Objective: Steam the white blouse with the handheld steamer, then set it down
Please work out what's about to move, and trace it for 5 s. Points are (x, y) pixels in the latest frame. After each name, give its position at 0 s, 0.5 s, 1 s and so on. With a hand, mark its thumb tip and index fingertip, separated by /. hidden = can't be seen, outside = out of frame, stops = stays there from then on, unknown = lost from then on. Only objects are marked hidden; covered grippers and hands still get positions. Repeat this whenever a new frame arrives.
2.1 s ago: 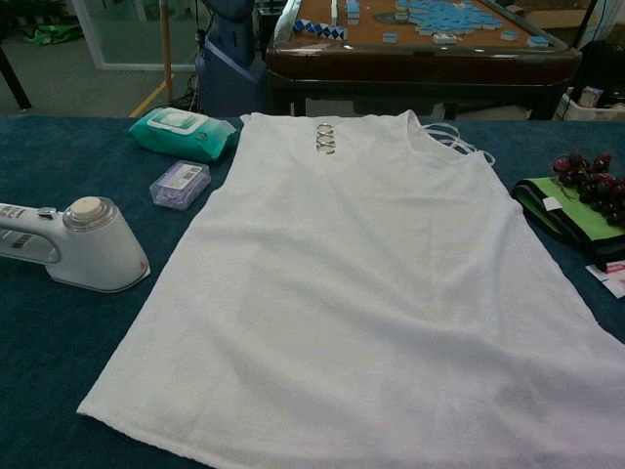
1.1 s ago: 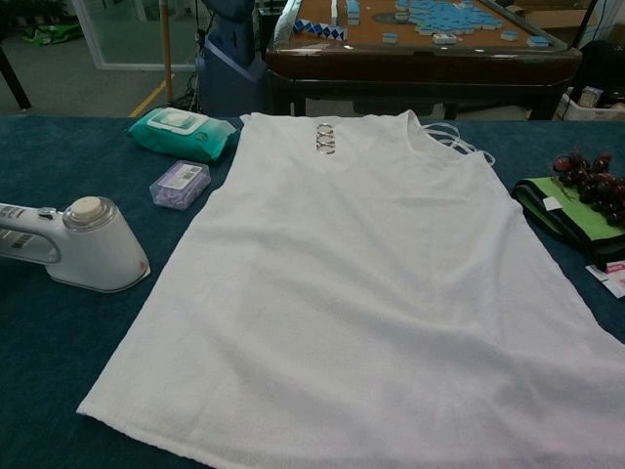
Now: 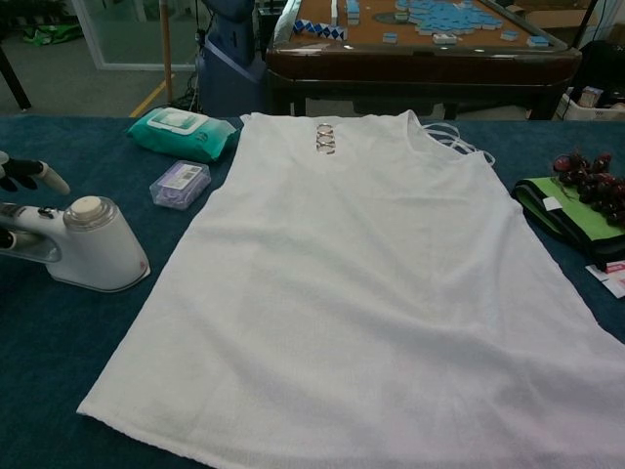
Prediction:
white handheld steamer: (78, 244) (84, 242) (93, 237) (97, 218) (107, 193) (163, 189) (213, 202) (251, 219) (265, 256) (247, 243) (201, 225)
left robot hand: (43, 239)/(68, 192) (57, 239)/(83, 203) (67, 234)/(81, 208) (75, 225)/(81, 203) (84, 203)/(89, 179) (133, 191)/(144, 161) (185, 199)/(196, 169) (227, 214)/(237, 181) (240, 244)/(256, 210) (227, 240)/(237, 207) (179, 219)/(193, 187)
right robot hand: outside outside outside outside outside (593, 286)/(509, 216) (528, 297)/(439, 277) (499, 313)/(418, 294) (502, 334)/(421, 314) stops

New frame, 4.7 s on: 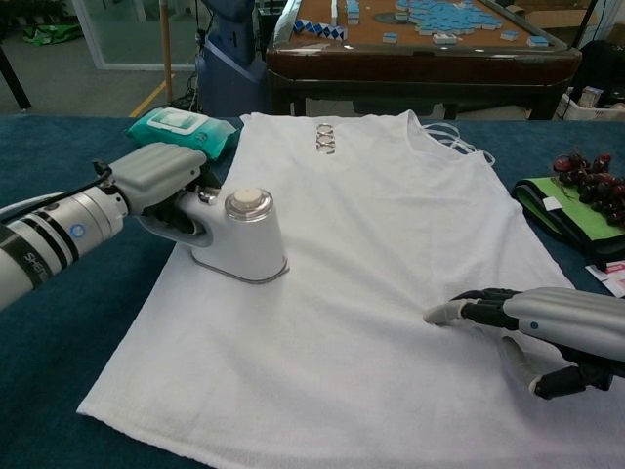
white handheld steamer: (226, 234) (185, 219) (237, 208) (270, 207) (257, 212) (222, 209) (176, 202) (217, 207) (273, 231) (268, 243) (237, 231)
left robot hand: (203, 231)/(216, 198) (162, 212)/(178, 180) (213, 202)/(228, 170) (247, 201)/(261, 170) (236, 206)/(249, 176) (201, 204)/(216, 174) (154, 193)/(171, 164) (191, 198)/(207, 165) (248, 223)/(264, 187) (242, 235)/(257, 202) (212, 228)/(227, 194)
right robot hand: (505, 338)/(424, 318) (503, 339)/(422, 319) (506, 337)/(424, 317) (507, 337)/(424, 316) (505, 338)/(423, 317) (503, 340)/(420, 320) (504, 335)/(420, 313) (505, 337)/(421, 316) (505, 344)/(419, 323) (503, 351)/(418, 331) (493, 367)/(417, 331)

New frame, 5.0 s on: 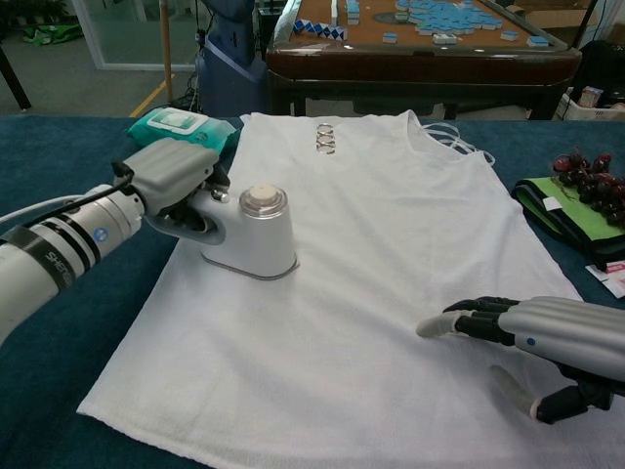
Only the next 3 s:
white handheld steamer: (237, 231) (193, 222) (152, 218) (113, 216) (85, 220) (92, 234) (92, 235)
left robot hand: (212, 228)/(227, 194) (168, 217)/(184, 185) (127, 210)/(143, 179) (88, 213)/(100, 183) (60, 220)/(74, 189) (63, 234)/(95, 175) (40, 229)/(66, 140)
right robot hand: (493, 367)/(417, 331) (493, 366)/(416, 330) (498, 359)/(420, 321) (519, 260)/(435, 217) (546, 173)/(456, 126) (579, 150)/(489, 104) (610, 164)/(530, 104)

